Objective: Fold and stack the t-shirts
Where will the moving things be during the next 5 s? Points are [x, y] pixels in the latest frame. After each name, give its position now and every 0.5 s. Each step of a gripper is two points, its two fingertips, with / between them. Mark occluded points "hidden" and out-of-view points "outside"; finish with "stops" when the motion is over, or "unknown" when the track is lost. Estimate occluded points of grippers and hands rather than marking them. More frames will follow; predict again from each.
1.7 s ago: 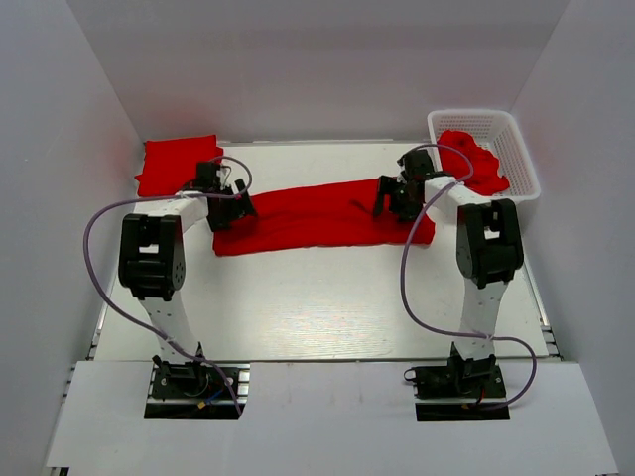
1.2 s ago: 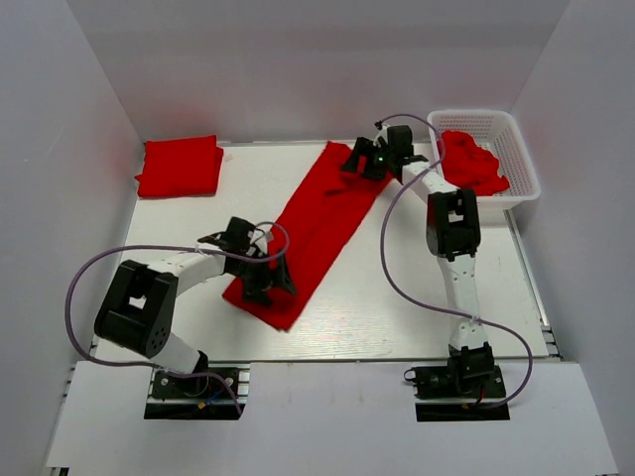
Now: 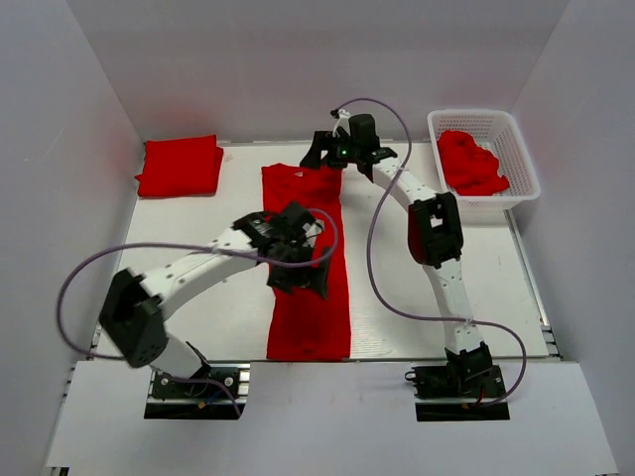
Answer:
red t-shirt: [307, 262] [307, 262] [307, 262] [309, 251] [312, 230] [313, 229] [313, 229] [313, 229] [313, 229] [311, 229] [309, 219]
robot's left gripper: [293, 293]/[325, 296] [217, 230]/[249, 218] [207, 246]/[235, 231] [203, 256]/[232, 241] [219, 253]/[248, 240] [253, 288]/[279, 281] [266, 307]/[294, 305] [273, 314]/[300, 314] [288, 316]/[291, 316] [287, 319]/[287, 319] [294, 292]/[294, 292]
robot's right gripper: [301, 164]/[319, 163] [313, 197]/[338, 193] [291, 228]/[316, 222] [288, 202]/[314, 199] [299, 180]/[323, 179] [317, 198]/[344, 193] [353, 285]/[379, 284] [350, 299]/[376, 300] [350, 306]/[360, 306] [354, 304]/[354, 304] [350, 285]/[350, 285]

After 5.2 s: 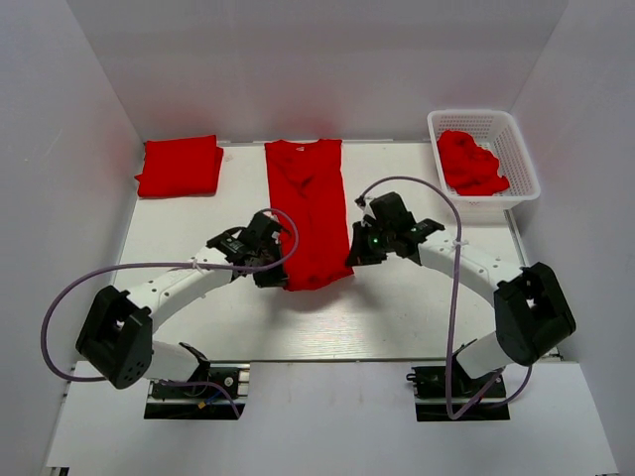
red t-shirt: [309, 213] [307, 205] [307, 199] [307, 197] [306, 194] [306, 193] [306, 193] [306, 193] [306, 193] [308, 207] [312, 231]
robot's left gripper: [287, 284]/[287, 284] [278, 238]/[278, 238] [272, 221]/[272, 221] [275, 208]/[275, 208] [274, 206]/[274, 206] [248, 173]/[272, 162] [252, 227]/[277, 218] [259, 245]/[284, 239] [271, 247]/[277, 245] [276, 258]/[276, 258] [273, 269]/[273, 269]
robot's right gripper: [347, 263]/[347, 263] [342, 232]/[342, 232] [340, 207]/[340, 207] [340, 200]/[340, 200] [338, 199]/[338, 199] [331, 162]/[351, 169] [341, 209]/[365, 211] [330, 243]/[353, 245] [333, 243]/[338, 244] [340, 247]/[340, 247] [357, 273]/[357, 273]

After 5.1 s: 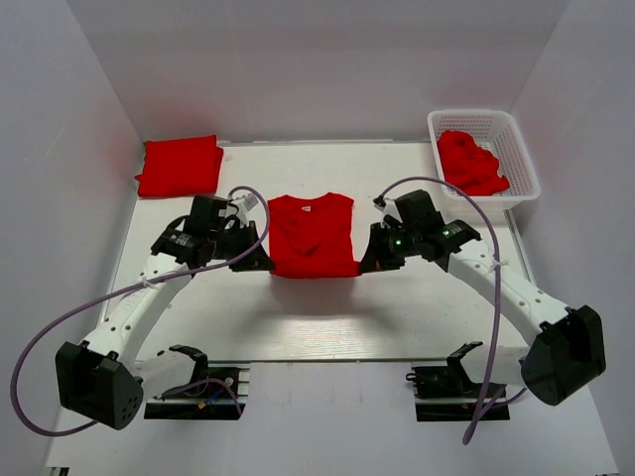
red t-shirt: [313, 237] [313, 236] [312, 233] [312, 227] [311, 226] [311, 226] [311, 226] [311, 226] [312, 225] [292, 213] [255, 168]
robot's left gripper: [273, 266]/[273, 266] [270, 235]/[270, 235] [270, 208]/[270, 208] [272, 194]/[272, 194] [272, 199]/[272, 199] [243, 180]/[270, 170] [253, 213]/[280, 209] [265, 228]/[290, 227] [288, 227]/[288, 227] [268, 207]/[269, 208] [243, 153]/[244, 154]
robot's right gripper: [359, 269]/[359, 269] [356, 239]/[356, 239] [351, 211]/[351, 211] [349, 194]/[349, 194] [345, 199]/[345, 199] [339, 166]/[362, 172] [358, 204]/[382, 208] [374, 215]/[401, 218] [391, 221]/[421, 225] [400, 232]/[430, 236] [397, 229]/[427, 233]

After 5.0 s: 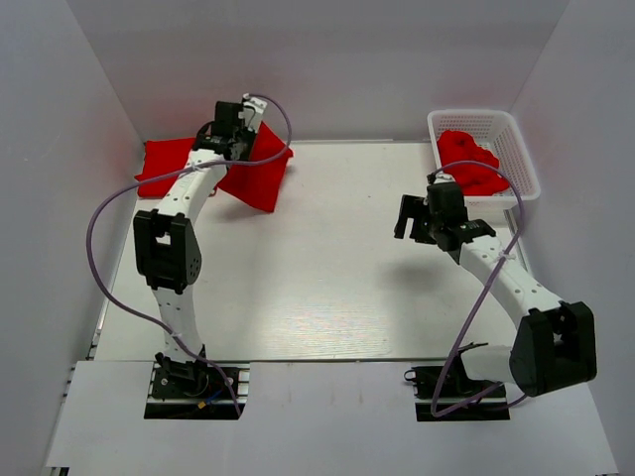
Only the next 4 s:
red t-shirt: [256, 169] [227, 151] [206, 147] [192, 152] [182, 155] [179, 160] stops
robot's left gripper: [243, 153]/[244, 154] [218, 134]/[220, 135] [195, 129]/[196, 129] [184, 139]/[185, 139] [162, 142]/[163, 142] [149, 148]/[156, 149] [132, 146]/[160, 145] [185, 166]/[212, 165] [252, 194]/[282, 196]
robot's right gripper: [397, 229]/[427, 233] [389, 218]/[418, 223] [382, 212]/[410, 218] [378, 207]/[406, 213] [374, 205]/[402, 212] [371, 205]/[398, 212] [370, 205]/[397, 212] [374, 213]/[402, 219] [387, 248]/[415, 251]

